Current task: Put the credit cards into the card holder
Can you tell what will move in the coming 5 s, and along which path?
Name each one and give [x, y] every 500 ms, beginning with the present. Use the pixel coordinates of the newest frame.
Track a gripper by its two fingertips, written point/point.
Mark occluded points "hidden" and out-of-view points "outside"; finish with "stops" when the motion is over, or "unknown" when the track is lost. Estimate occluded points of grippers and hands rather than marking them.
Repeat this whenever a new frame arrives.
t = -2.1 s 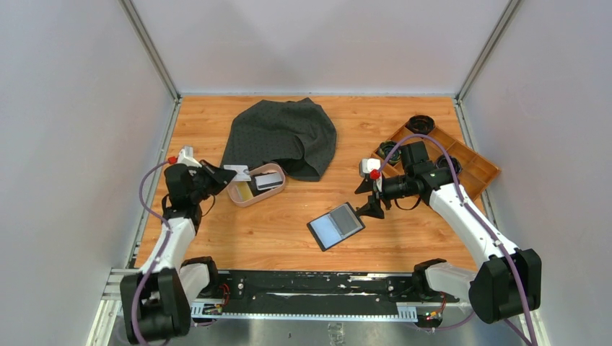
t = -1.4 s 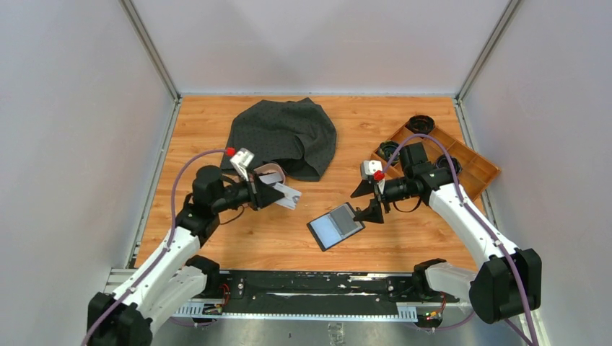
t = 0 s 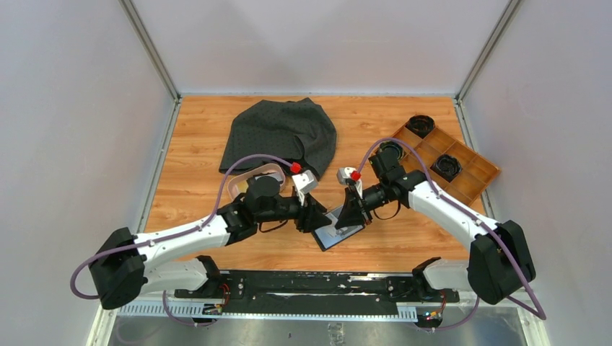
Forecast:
silver credit card: [330, 225] [328, 220] [324, 213] [324, 210] [325, 209] [323, 223] [328, 240] [330, 241] [333, 239] stops
robot's left gripper: [327, 212]/[332, 222] [297, 208]/[309, 223] [312, 216]/[318, 221] [327, 220]/[329, 222] [327, 219]/[327, 219] [326, 234]/[326, 234] [329, 247]/[329, 247] [331, 246]/[331, 246] [335, 244]/[335, 244] stops
robot's right gripper: [335, 226]/[335, 226] [333, 225]/[333, 225] [328, 215]/[328, 215] [328, 213]/[328, 213] [329, 212]/[329, 211] [347, 199]/[350, 185] [346, 210]/[349, 200] [347, 213]/[351, 205] [349, 214]/[353, 207] stops

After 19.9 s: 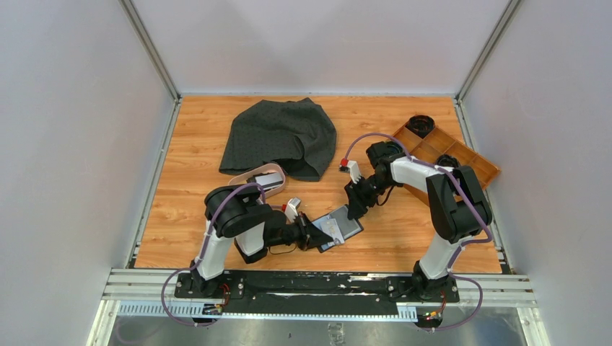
robot's left gripper: [333, 239]/[333, 239] [333, 237]/[333, 237] [334, 235]/[334, 235] [340, 229]/[340, 229] [340, 228]/[340, 228] [338, 230]/[341, 226] [333, 233]/[338, 228] stops
robot's right gripper: [348, 218]/[352, 212] [348, 218]/[352, 212] [348, 218]/[352, 212] [348, 218]/[352, 212] [348, 218]/[352, 212] [350, 217]/[356, 208] [349, 210]/[354, 201] [327, 210]/[327, 210] [318, 223]/[318, 223] [326, 217]/[327, 217] [330, 216]/[331, 214]

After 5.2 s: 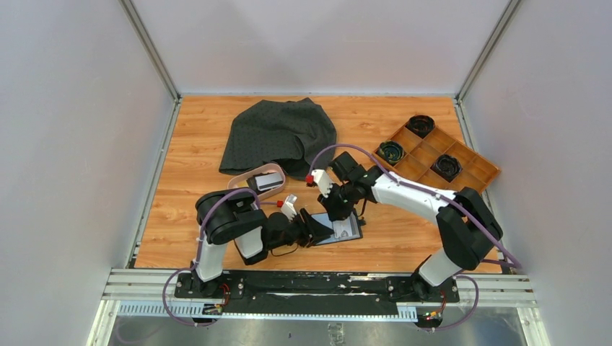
robot's left gripper: [330, 234]/[333, 230] [327, 227]/[332, 225] [306, 200]/[322, 203] [289, 205]/[308, 208] [308, 221]/[309, 221] [327, 223]/[327, 223] [331, 226]/[331, 226] [338, 226]/[338, 226] [337, 226]/[338, 226] [324, 217]/[329, 218] [311, 179]/[334, 184]
robot's right gripper: [330, 219]/[331, 217] [348, 206]/[348, 204] [349, 203]/[350, 200] [356, 209]/[356, 206] [361, 223]/[360, 218] [362, 223]/[362, 219] [362, 225]/[361, 222] [360, 227]/[360, 224] [362, 225]/[361, 220] [363, 222]/[362, 216] [365, 213]/[365, 207]

